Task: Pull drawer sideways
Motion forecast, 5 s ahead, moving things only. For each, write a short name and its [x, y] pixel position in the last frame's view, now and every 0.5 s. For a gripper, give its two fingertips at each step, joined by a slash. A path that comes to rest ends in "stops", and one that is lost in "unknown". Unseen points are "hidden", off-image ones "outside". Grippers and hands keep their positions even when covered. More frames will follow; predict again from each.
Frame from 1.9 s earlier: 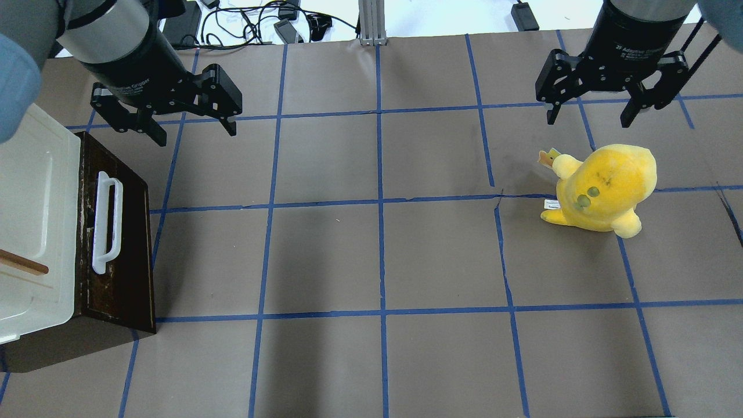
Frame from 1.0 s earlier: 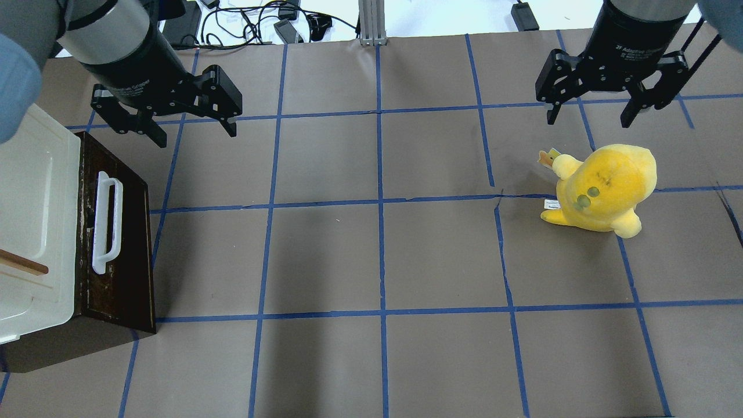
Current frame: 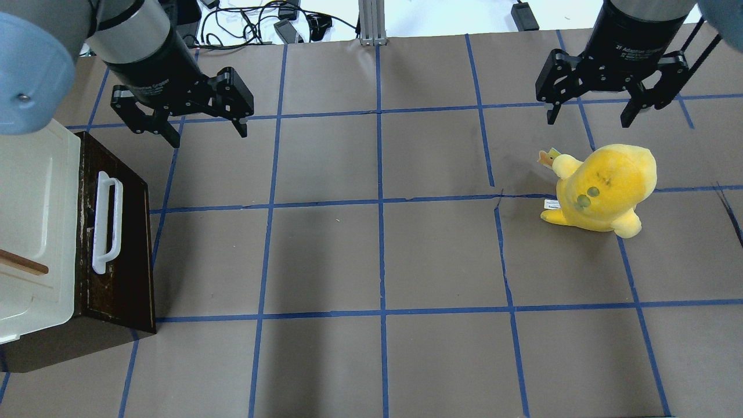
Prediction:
dark wooden drawer with white handle: [63, 230] [63, 230] [63, 230] [63, 230] [63, 230] [63, 230] [63, 230] [63, 230] [63, 230] [69, 229] [78, 229]
robot's left gripper: [182, 144]/[243, 134] [201, 163]/[258, 162] [192, 192]/[243, 203] [149, 203]/[192, 228] [113, 201]/[152, 233] [94, 205]/[131, 236] [98, 212]/[130, 239] [104, 221]/[118, 232] [107, 222]/[117, 231] [113, 219]/[124, 228] [121, 217]/[131, 226]

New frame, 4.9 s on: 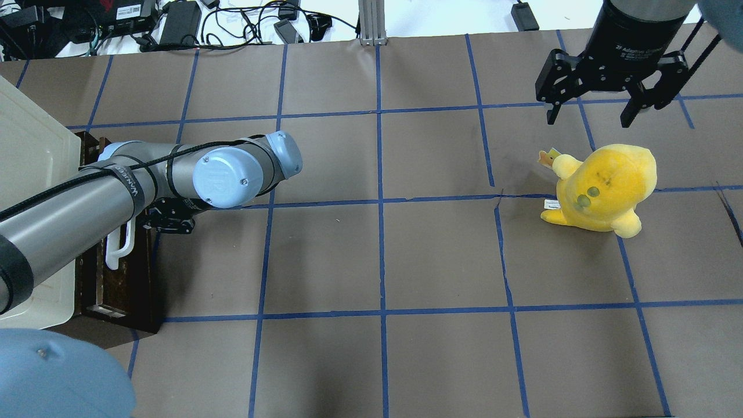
dark wooden drawer with white handle: [75, 229] [84, 228] [92, 228] [98, 227] [105, 226] [111, 226] [116, 226] [120, 225] [123, 225] stops
robot's left gripper: [118, 218]/[128, 227] [127, 215]/[137, 225] [136, 213]/[145, 223] [143, 211]/[152, 221] [149, 208]/[158, 217] [155, 205]/[163, 215] [161, 204]/[169, 214] [166, 205]/[174, 214] [168, 203]/[176, 213] [168, 202]/[176, 213] [165, 191]/[192, 217]

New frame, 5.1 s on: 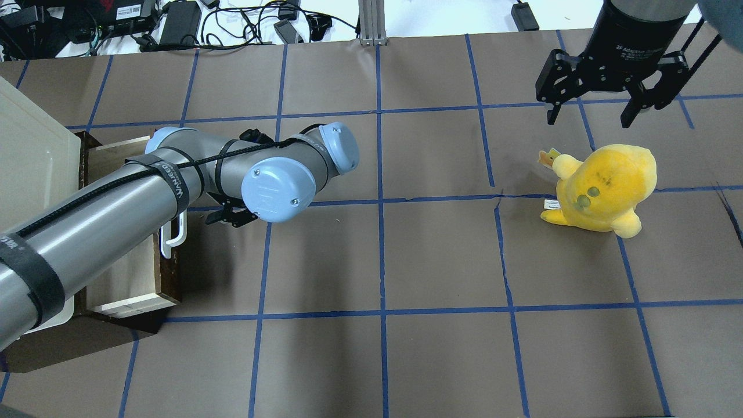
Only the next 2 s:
robot's left gripper: [169, 189]/[205, 218] [193, 179]/[244, 195] [201, 168]/[262, 169] [186, 168]/[246, 162] [174, 166]/[236, 158]

